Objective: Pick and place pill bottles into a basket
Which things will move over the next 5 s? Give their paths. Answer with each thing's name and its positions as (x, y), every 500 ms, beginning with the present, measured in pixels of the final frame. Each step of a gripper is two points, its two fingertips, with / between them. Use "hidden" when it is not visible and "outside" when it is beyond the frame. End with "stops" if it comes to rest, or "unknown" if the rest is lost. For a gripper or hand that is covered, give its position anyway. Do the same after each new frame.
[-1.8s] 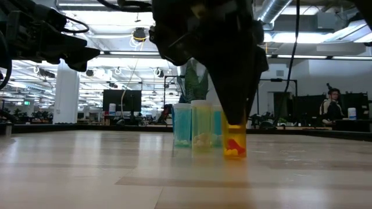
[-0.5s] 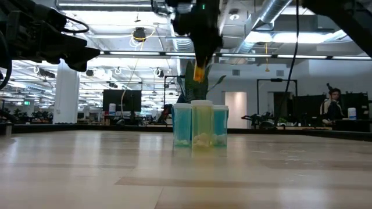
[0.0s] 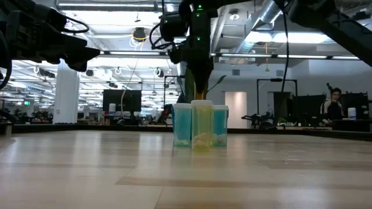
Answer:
robot's right gripper: (199, 93)/(200, 93) (192, 116)/(193, 115) (189, 120)/(190, 119) (188, 120)/(190, 118) (197, 94)/(198, 94) (205, 36)/(207, 43) (231, 64)/(236, 71) (221, 81)/(230, 84) (222, 77)/(231, 84) (210, 89)/(224, 95) (203, 100)/(219, 104)

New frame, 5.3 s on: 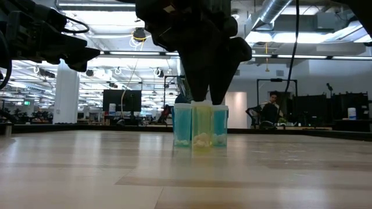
pale yellow pill bottle: (202, 125) (202, 125) (200, 125) (199, 124) (202, 103) (205, 53) (203, 38) (211, 63) (213, 90) hidden hidden
robot's right gripper: (201, 101)/(217, 104) (197, 102)/(214, 105) (190, 124)/(207, 124) (198, 124)/(207, 124) (206, 118)/(216, 120) (196, 40)/(205, 50) (203, 26)/(209, 31) (207, 63)/(211, 65) (213, 92)/(215, 93) (207, 101)/(209, 102) (209, 107)/(210, 107)

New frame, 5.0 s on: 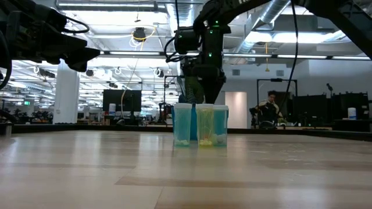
robot's right gripper: (209, 107)/(210, 107) (208, 116)/(209, 115) (207, 119)/(208, 118) (207, 119)/(208, 118) (207, 119)/(208, 118) (200, 97)/(201, 97) (208, 29)/(211, 34) outside outside (242, 34)/(248, 45) (237, 64)/(236, 71)

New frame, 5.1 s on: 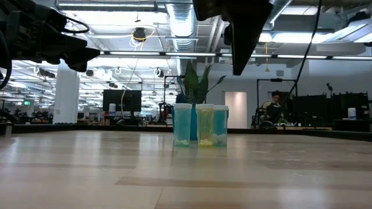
robot's right gripper: (240, 67)/(237, 75) (239, 88)/(236, 92) (236, 108)/(234, 109) (230, 107)/(229, 109) (221, 105)/(219, 108) (221, 105)/(219, 108) (221, 106)/(219, 108) (221, 105)/(219, 108) (224, 111)/(222, 113) (219, 111)/(217, 113) (221, 112)/(220, 113)

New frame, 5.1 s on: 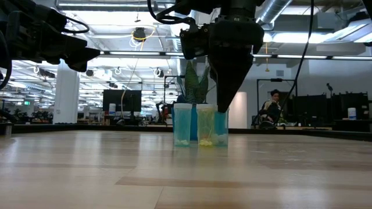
light blue pill bottle: (220, 126) (231, 105) (211, 83) (202, 85) (197, 93) hidden hidden hidden hidden hidden hidden
robot's right gripper: (222, 112)/(221, 113) (232, 91)/(230, 94) (207, 67)/(208, 69) (199, 72)/(199, 73) (200, 97)/(199, 97) (199, 115)/(198, 115) (200, 116)/(199, 115) (199, 109)/(197, 110) (195, 71)/(197, 74) (205, 25)/(206, 35) (228, 30)/(232, 40)

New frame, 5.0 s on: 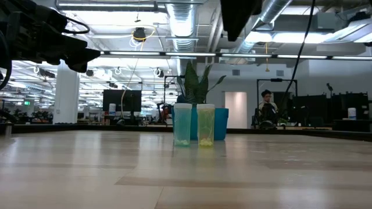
teal pill bottle: (183, 125) (183, 125) (183, 125) (183, 125) (183, 125) (183, 125) (183, 125) (183, 125) (183, 125) (179, 129) (175, 134)
robot's right gripper: (228, 30)/(232, 40) (217, 39)/(220, 47) (195, 47)/(199, 54) (198, 48)/(204, 56) (200, 44)/(207, 52) (195, 43)/(201, 52) (185, 60)/(188, 67) (177, 57)/(181, 68) (171, 56)/(175, 66) (178, 79)/(182, 87) (180, 102)/(184, 106)

